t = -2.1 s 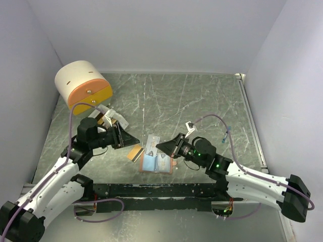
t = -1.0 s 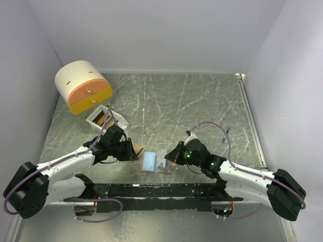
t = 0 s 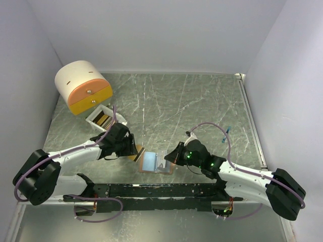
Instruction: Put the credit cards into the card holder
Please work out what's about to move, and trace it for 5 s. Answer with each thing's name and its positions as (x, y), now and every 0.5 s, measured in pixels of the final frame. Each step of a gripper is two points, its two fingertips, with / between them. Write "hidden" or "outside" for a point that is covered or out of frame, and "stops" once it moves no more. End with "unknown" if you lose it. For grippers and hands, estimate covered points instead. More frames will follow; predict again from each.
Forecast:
robot's left gripper: (129, 154)/(137, 153) (132, 154)/(139, 153) (143, 159)/(143, 159) (145, 163)/(145, 163) stops
robot's right gripper: (165, 157)/(166, 157) (165, 158)/(166, 158) (165, 157)/(165, 157) (164, 156)/(165, 157) (165, 155)/(165, 156) (165, 156)/(165, 156) (164, 156)/(165, 156) (164, 156)/(164, 156) (163, 159)/(163, 159) (162, 161)/(163, 161) (159, 160)/(159, 161)

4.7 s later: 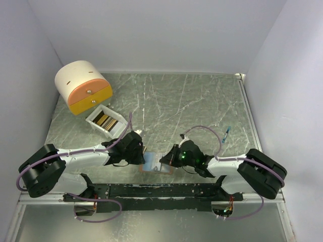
silver credit card: (156, 162) (155, 162) (155, 162) (153, 162) (150, 163) (148, 163) stops
robot's left gripper: (144, 162)/(144, 162) (144, 162)/(145, 162) (140, 158)/(146, 158) (141, 161)/(144, 161) (142, 161)/(144, 161) (140, 162)/(143, 162) (137, 162)/(137, 162) (139, 162)/(139, 162) (140, 162)/(140, 162) (136, 159)/(141, 159) (125, 153)/(127, 152)
robot's right gripper: (160, 160)/(161, 161) (158, 159)/(161, 160) (158, 159)/(163, 160) (156, 160)/(158, 161) (154, 162)/(155, 162) (153, 161)/(155, 162) (155, 160)/(155, 160) (154, 161)/(155, 162) (152, 162)/(153, 163) (153, 161)/(155, 161) (144, 148)/(153, 148)

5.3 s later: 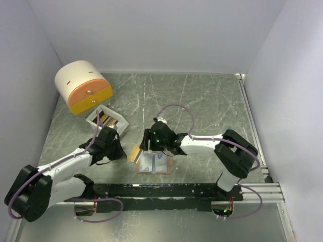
gold credit card with black stripe: (135, 154) (135, 154) (136, 153) (135, 152) (133, 150) (135, 147) (141, 140) (142, 136) (143, 136) (141, 138) (141, 138)
robot's left gripper: (126, 155)/(126, 155) (128, 157)/(128, 157) (129, 157)/(129, 157) (129, 157)/(129, 157) (129, 157)/(129, 157) (128, 151)/(131, 150) (128, 137)/(133, 135) (135, 135)/(137, 134) (134, 137)/(137, 135) (136, 135)/(136, 135) (135, 134)/(136, 134)
robot's right gripper: (140, 147)/(150, 147) (136, 147)/(146, 147) (135, 147)/(144, 148) (133, 149)/(140, 151) (134, 152)/(136, 152) (136, 147)/(136, 147) (145, 142)/(145, 142) (144, 141)/(144, 141) (146, 140)/(146, 140) (143, 142)/(143, 142) (141, 143)/(142, 143)

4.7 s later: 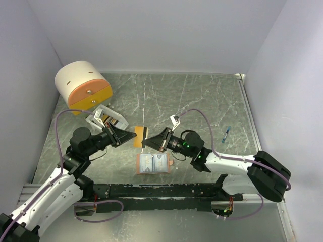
gold credit card with black stripe: (141, 137) (140, 138) (141, 141) (141, 144) (141, 147) (123, 142) (100, 134) (93, 133) (101, 137) (117, 146) (126, 152)
robot's left gripper: (136, 134)/(136, 134) (135, 135)/(136, 134) (136, 137)/(137, 137) (138, 141)/(138, 141) (138, 145)/(138, 145) (123, 135)/(123, 135) (92, 129)/(92, 129) (88, 131)/(88, 131) (97, 134)/(97, 134) (113, 143)/(113, 143) (127, 150)/(127, 150)
robot's right gripper: (142, 142)/(142, 142) (141, 144)/(141, 144) (141, 147)/(141, 147) (141, 150)/(142, 150) (141, 153)/(143, 153) (142, 150)/(152, 152) (136, 159)/(150, 158) (140, 163)/(154, 161) (140, 162)/(152, 161) (144, 160)/(154, 159) (145, 157)/(153, 159)

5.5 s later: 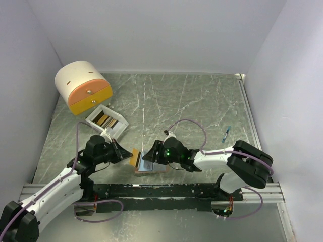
gold credit card with black stripe: (136, 158) (139, 159) (144, 162) (148, 163) (145, 159) (144, 158) (146, 162) stops
robot's left gripper: (132, 154)/(132, 154) (136, 155)/(136, 155) (141, 157)/(141, 157) (145, 156)/(145, 156) (140, 149)/(140, 149) (141, 156)/(141, 156) (143, 160)/(143, 160) stops
robot's right gripper: (144, 158)/(151, 159) (144, 157)/(153, 159) (147, 156)/(157, 157) (152, 153)/(160, 154) (154, 156)/(159, 157) (158, 159)/(163, 159) (158, 159)/(163, 159) (159, 159)/(164, 160) stops

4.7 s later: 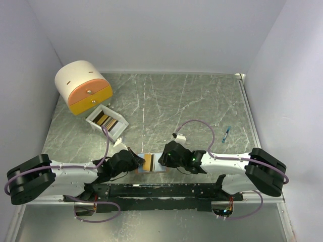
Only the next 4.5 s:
gold credit card with black stripe: (148, 163) (148, 163) (148, 163) (148, 162) (148, 162) (151, 162) (152, 163) (152, 163) (153, 163) (155, 163)
robot's left gripper: (144, 160)/(144, 160) (143, 160)/(143, 160) (143, 160)/(143, 160) (143, 159)/(143, 159) (143, 160)/(143, 160) (147, 160)/(147, 160) (147, 160)/(150, 159) (144, 162)/(151, 160) (146, 161)/(153, 160) (151, 160)/(157, 160)
robot's right gripper: (159, 161)/(163, 162) (159, 162)/(164, 162) (159, 162)/(163, 162) (158, 163)/(163, 163) (158, 163)/(163, 164) (160, 163)/(164, 163) (163, 161)/(169, 162) stops

